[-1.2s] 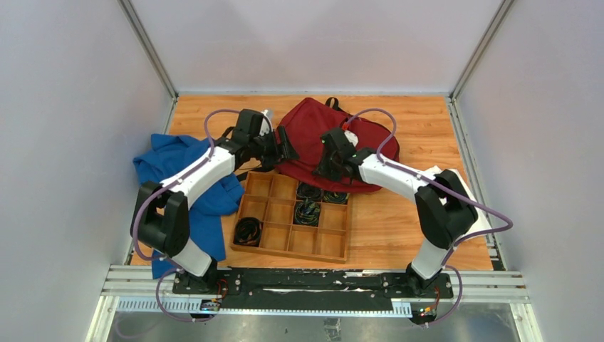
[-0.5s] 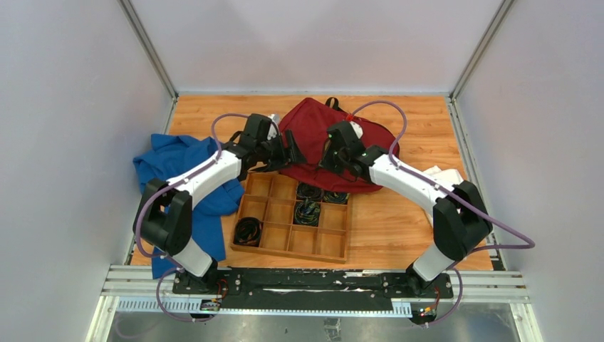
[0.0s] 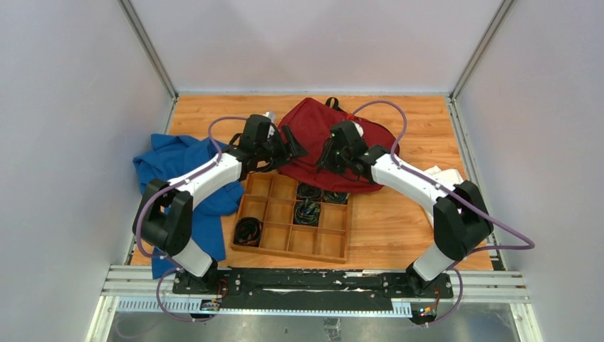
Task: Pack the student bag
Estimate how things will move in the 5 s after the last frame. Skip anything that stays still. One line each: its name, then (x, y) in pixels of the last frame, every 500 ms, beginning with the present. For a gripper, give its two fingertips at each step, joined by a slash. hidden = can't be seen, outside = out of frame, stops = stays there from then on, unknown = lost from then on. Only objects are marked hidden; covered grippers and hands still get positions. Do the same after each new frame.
robot's left gripper: (293, 161)/(307, 153) (294, 162)/(308, 153) (297, 162)/(310, 153) (302, 164)/(314, 154) (307, 159)/(312, 154) (312, 154)/(312, 154) (311, 156)/(312, 156) (319, 162)/(327, 157) (321, 159)/(330, 153) (325, 157)/(331, 154) (324, 154)/(328, 153)
robot's right gripper: (317, 163)/(323, 166) (316, 168)/(321, 170) (320, 165)/(320, 165) (323, 158)/(323, 158) (323, 157)/(323, 157) (328, 143)/(328, 143) stops

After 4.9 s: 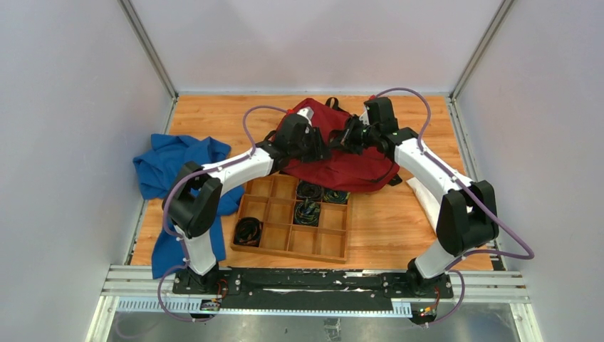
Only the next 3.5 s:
red backpack: (336, 148) (336, 148) (337, 149) (338, 149) (337, 150) (343, 144) (347, 138) (348, 136)
robot's left gripper: (323, 155)/(330, 154) (327, 154)/(327, 154) (324, 159)/(324, 159) (322, 164)/(322, 164) (317, 166)/(317, 166) (328, 155)/(328, 155) (325, 138)/(342, 136) (260, 134)/(285, 135)
robot's right gripper: (329, 146)/(329, 146) (329, 146)/(329, 146) (332, 138)/(332, 138) (341, 117)/(341, 117) (342, 116)/(342, 116) (358, 106)/(358, 106) (373, 94)/(386, 103) (389, 136)/(411, 145)

